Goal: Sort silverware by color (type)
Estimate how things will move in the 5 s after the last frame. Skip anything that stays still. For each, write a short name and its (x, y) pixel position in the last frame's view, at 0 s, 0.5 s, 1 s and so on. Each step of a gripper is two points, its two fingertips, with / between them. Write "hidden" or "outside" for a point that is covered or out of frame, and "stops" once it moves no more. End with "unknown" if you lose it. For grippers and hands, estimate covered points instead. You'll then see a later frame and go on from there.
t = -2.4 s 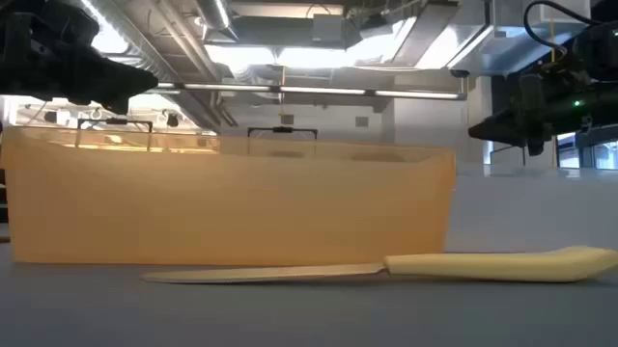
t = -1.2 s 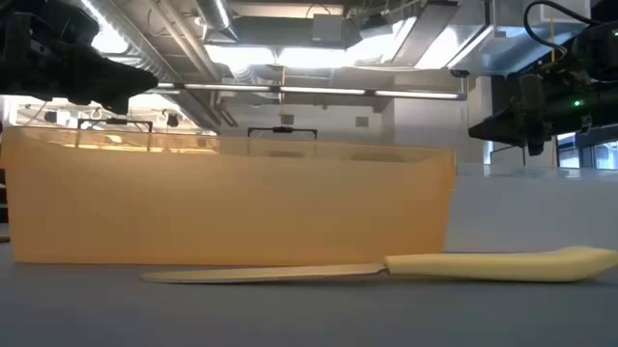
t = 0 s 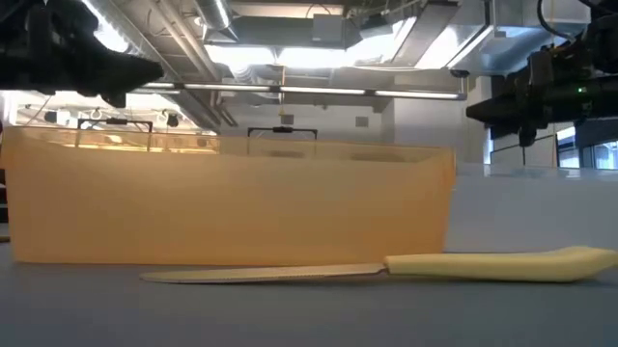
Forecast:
dark metal fork: hidden hidden hidden hidden hidden hidden hidden hidden hidden (468, 120) (440, 137)
robot's left gripper: (161, 68)/(158, 65) (162, 36)/(160, 32) (168, 32)/(166, 28) (168, 36)/(165, 31) (175, 50)/(173, 46) (175, 47)/(173, 43) (175, 44)/(172, 39) (175, 43)/(172, 39) (173, 40)/(170, 35) (198, 48)/(196, 44) (208, 55)/(206, 51)
robot's right gripper: (466, 113)/(466, 115) (484, 144)/(484, 145) (537, 152)/(537, 152) (594, 193)/(596, 193) (612, 222)/outside outside outside (598, 187)/(598, 187) (526, 137)/(526, 137) (449, 107)/(449, 107) (444, 143)/(444, 143)

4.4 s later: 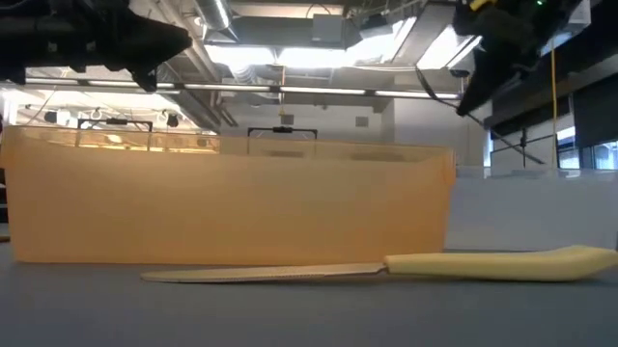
dark metal fork: (473, 117) (446, 134) hidden hidden hidden hidden hidden hidden hidden hidden hidden
robot's left gripper: (192, 42)/(190, 37) (208, 56)/(206, 52) (208, 55)/(206, 51) (209, 45)/(207, 40) (225, 41)/(223, 38) (230, 63)/(229, 59) stops
robot's right gripper: (458, 112)/(458, 112) (443, 134)/(443, 134) (448, 174)/(448, 174) (457, 207)/(457, 206) (463, 174)/(463, 168) (473, 132)/(475, 128) (467, 148)/(472, 142) (476, 172)/(481, 166) (493, 208)/(495, 202) (480, 225)/(480, 218) (478, 226)/(477, 223)

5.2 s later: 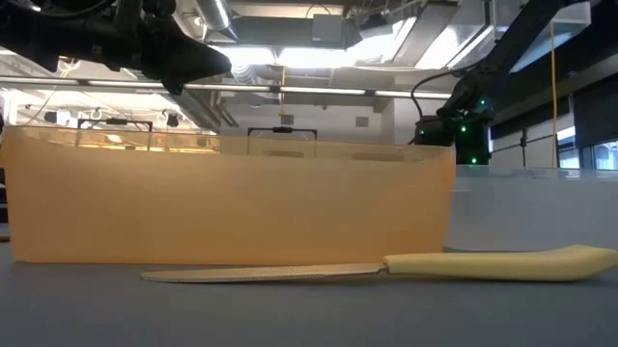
large iridescent spoon: hidden hidden hidden (452, 144) (454, 129) (466, 138) (481, 176) hidden hidden hidden hidden
robot's left gripper: (230, 65)/(229, 62) (230, 65)/(229, 62) (230, 64)/(230, 61) (230, 62)/(229, 58) (230, 62)/(229, 58) (230, 62)/(229, 58) (230, 60)/(229, 57) (230, 60)/(229, 57) (222, 28)/(220, 23) stops
robot's right gripper: (476, 224)/(475, 223) (475, 213)/(475, 213) (454, 174)/(454, 174) (440, 137)/(440, 137) (439, 123)/(439, 123) (452, 136)/(452, 136) (469, 178)/(469, 178) (466, 179)/(465, 179) (491, 94)/(478, 105) outside outside

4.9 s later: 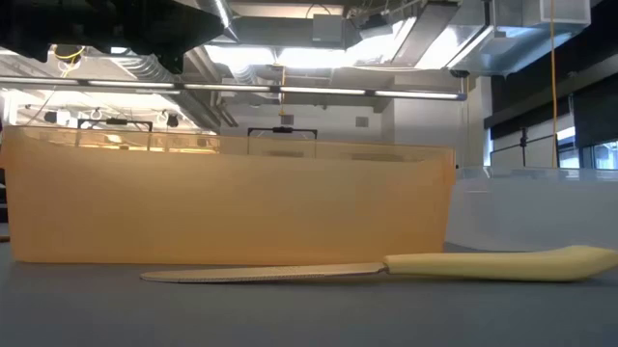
iridescent fork: hidden hidden hidden hidden (548, 85) (486, 124) hidden hidden hidden hidden hidden
robot's left gripper: (222, 27)/(220, 23) (222, 27)/(220, 22) (222, 28)/(220, 23) (223, 28)/(220, 23) (223, 27)/(220, 22) (223, 27)/(221, 22) (223, 27)/(221, 23) (223, 27)/(221, 23) (224, 32)/(222, 27) (234, 47)/(230, 35) (246, 143)/(248, 141)
robot's right gripper: outside outside outside outside (593, 100)/(593, 100) (474, 129)/(474, 129) (476, 183)/(476, 183) (471, 182)/(473, 182) (441, 132)/(440, 138) (491, 92)/(473, 106) (532, 127)/(499, 133)

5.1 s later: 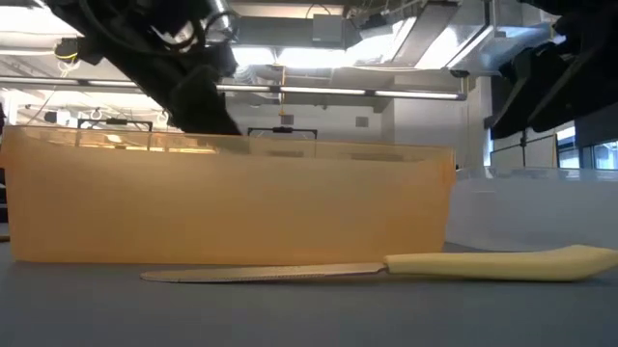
slender teal-handled spoon: hidden hidden hidden hidden hidden hidden hidden hidden (444, 132) (461, 127) hidden
robot's left gripper: (246, 153)/(249, 152) (250, 178)/(249, 174) (266, 160)/(267, 156) (273, 145)/(276, 147) (274, 144)/(276, 146) (274, 144)/(276, 146) (274, 144)/(276, 146) (274, 145)/(276, 146) (274, 144)/(276, 145) (272, 135)/(272, 136) (279, 121)/(279, 119)
robot's right gripper: (532, 127)/(499, 133) (494, 27)/(485, 35) (479, 106)/(479, 98) (441, 139)/(443, 133) (427, 184)/(432, 186) (432, 210)/(437, 210) (429, 224)/(431, 224) (429, 201)/(429, 201) (424, 137)/(424, 138) (432, 127)/(433, 128) (467, 171)/(467, 171)

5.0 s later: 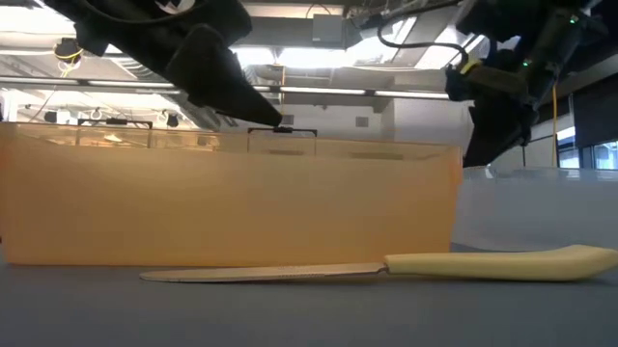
serrated knife with cream handle: (396, 267) (396, 267) (396, 267) (396, 267) (396, 267) (396, 267) (396, 267) (396, 267) (377, 242) (352, 211) (328, 180)
robot's left gripper: (279, 121)/(279, 119) (281, 118)/(281, 116) (285, 111)/(284, 107) (288, 105)/(288, 101) (288, 105)/(288, 101) (288, 105)/(288, 101) (280, 95)/(278, 87) (253, 77)/(242, 64) (254, 77)/(244, 65) (252, 77)/(241, 65) (231, 37)/(215, 17)
robot's right gripper: (467, 171)/(467, 171) (470, 161)/(472, 165) (468, 61)/(453, 86) (521, 126)/(482, 145) (529, 203)/(477, 212) (537, 223)/(480, 227) (552, 190)/(496, 199) (592, 178)/(525, 179) (534, 277)/(498, 255) (536, 318)/(523, 309) (551, 233)/(532, 230)

